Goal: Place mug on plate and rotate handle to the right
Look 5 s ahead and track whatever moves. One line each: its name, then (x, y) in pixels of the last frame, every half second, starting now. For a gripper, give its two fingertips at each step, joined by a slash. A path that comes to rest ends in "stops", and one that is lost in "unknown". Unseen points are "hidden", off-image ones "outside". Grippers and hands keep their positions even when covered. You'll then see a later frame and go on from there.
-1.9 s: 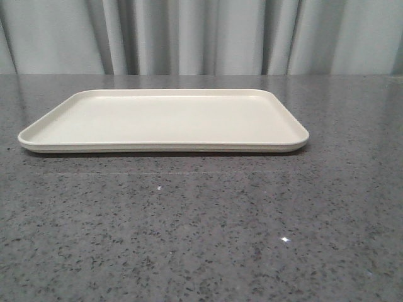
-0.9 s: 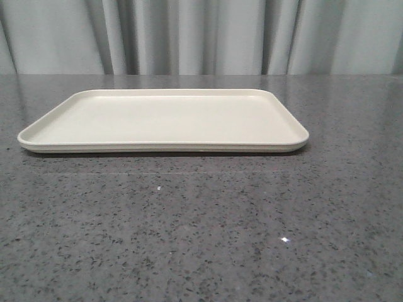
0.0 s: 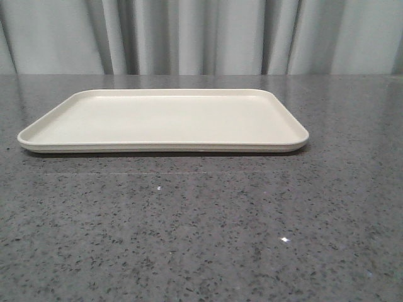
white smiley mug with black handle: hidden hidden hidden hidden hidden hidden hidden (127, 3) (138, 30) (149, 64) (157, 75)
left gripper: outside outside outside outside outside outside outside outside outside (115, 49)/(126, 47) (123, 60)/(134, 58)

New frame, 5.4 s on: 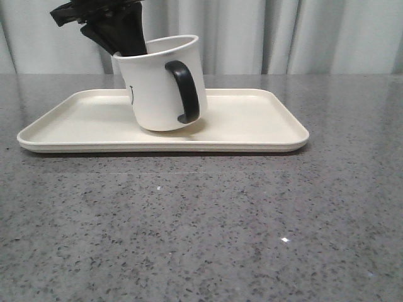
white smiley mug with black handle: (163, 83) (163, 85) (163, 88) (163, 90) stops
left gripper: (128, 68)/(140, 65) (128, 69)/(142, 66) (128, 71)/(146, 68) (128, 73)/(149, 69) outside outside outside outside outside outside outside

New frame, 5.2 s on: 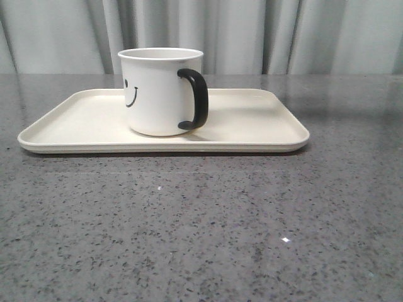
white smiley mug with black handle: (163, 91) (163, 91) (163, 91) (163, 91) (163, 91) (163, 91) (164, 91) (169, 78) (175, 59) (184, 32) (205, 10)
right gripper: outside outside (172, 19)/(200, 25) (174, 37)/(201, 42) (174, 48)/(200, 53) (173, 53)/(199, 59) (175, 56)/(199, 63) (182, 42)/(201, 47) (190, 21)/(205, 23) outside outside

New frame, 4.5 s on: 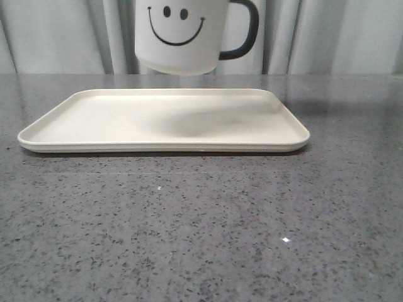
white smiley mug with black handle: (186, 25) (207, 8) (192, 42) (185, 53) (177, 69) (174, 76) (174, 86) (174, 89) (173, 90) stops
right gripper: outside outside (191, 6)/(201, 5) (185, 20)/(195, 19) (177, 37)/(188, 35) (173, 44)/(184, 43) (174, 54)/(185, 53) (174, 58)/(185, 56) (172, 57)/(185, 53) (170, 29)/(184, 27) (168, 8)/(183, 8)

